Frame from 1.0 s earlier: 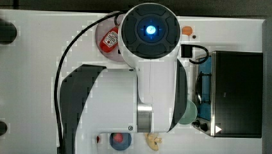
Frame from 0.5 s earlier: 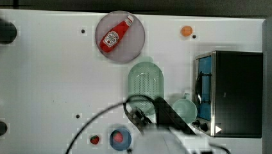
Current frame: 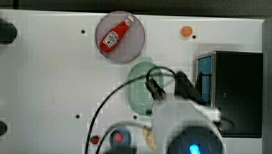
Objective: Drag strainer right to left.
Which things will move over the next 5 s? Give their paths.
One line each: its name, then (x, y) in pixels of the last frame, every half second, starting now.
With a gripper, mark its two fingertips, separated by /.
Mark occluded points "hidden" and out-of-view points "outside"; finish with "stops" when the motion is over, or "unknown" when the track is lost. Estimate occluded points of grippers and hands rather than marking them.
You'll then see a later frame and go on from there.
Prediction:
green oval strainer: (146, 88) (146, 88) (146, 88) (145, 89) (140, 90) (129, 91) (113, 95) (95, 96) (80, 92) (68, 89) (55, 90)
gripper: (170, 110)/(154, 86) (150, 108)/(144, 89) (143, 101)/(139, 84) (136, 99)/(135, 82) (130, 103)/(128, 86) (117, 102)/(116, 85) (100, 106)/(100, 89) (83, 105)/(83, 88) (67, 101)/(68, 83) (55, 99)/(56, 82) (45, 101)/(45, 84)

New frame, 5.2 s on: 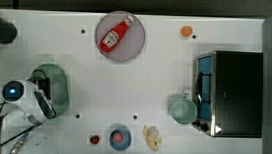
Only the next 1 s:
gripper: (43, 104)/(43, 87) (58, 109)/(56, 91) (94, 81)/(82, 56)

